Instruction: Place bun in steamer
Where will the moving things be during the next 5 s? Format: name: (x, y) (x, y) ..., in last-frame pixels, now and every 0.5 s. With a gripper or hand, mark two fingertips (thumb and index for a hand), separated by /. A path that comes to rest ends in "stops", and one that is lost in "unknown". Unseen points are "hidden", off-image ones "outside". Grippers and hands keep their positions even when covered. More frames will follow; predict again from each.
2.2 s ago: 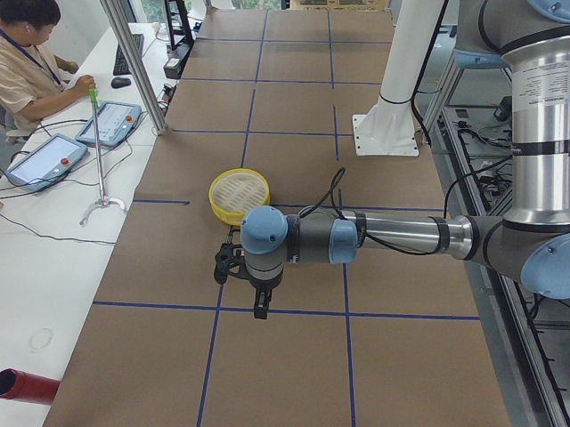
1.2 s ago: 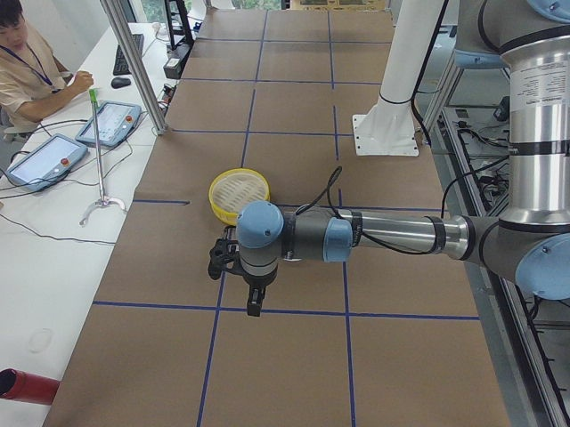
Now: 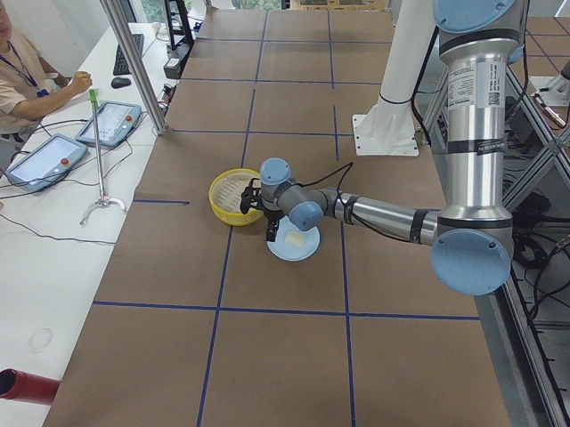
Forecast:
pale round bun: (295, 238) (295, 238) (295, 238) (295, 238) (295, 238) (295, 238) (293, 230) (277, 213) (249, 200) (241, 196) (236, 193)
robot's left gripper: (273, 240)/(278, 219) (282, 242)/(287, 222) (289, 248)/(294, 228) (291, 249)/(296, 229) (292, 249)/(296, 230) (293, 244)/(296, 234) (293, 239)/(295, 232) (277, 216)/(279, 209) (239, 204)/(241, 197) (232, 201)/(233, 194) (236, 199)/(237, 192)

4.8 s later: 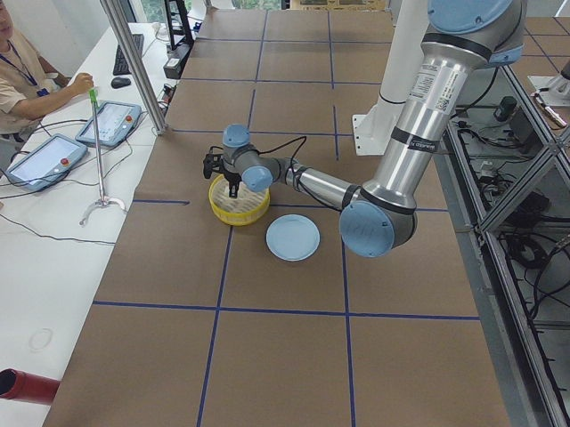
human hand (person's right) on the left: (89, 77)/(92, 81) (89, 77)/(92, 81) (89, 77)/(92, 81) (61, 57)/(58, 54) (27, 35)/(18, 22) (30, 41)/(23, 31) (51, 61)/(50, 61) (64, 77)/(66, 83) (63, 84)/(65, 90) (63, 84)/(66, 89) (31, 62)/(39, 59)
human hand (person's left) on the right: outside outside outside outside (64, 85)/(70, 82) (64, 85)/(70, 82) outside outside (67, 81)/(73, 78) (72, 75)/(79, 72) (72, 75)/(78, 72)
robot's left gripper: (234, 199)/(235, 192) (240, 198)/(241, 191) (242, 200)/(243, 191) (243, 201)/(244, 191) (238, 201)/(240, 181) (213, 224)/(221, 201) (202, 289)/(214, 259) (201, 303)/(211, 271) (211, 304)/(217, 270) (217, 304)/(220, 271) (225, 311)/(227, 277)

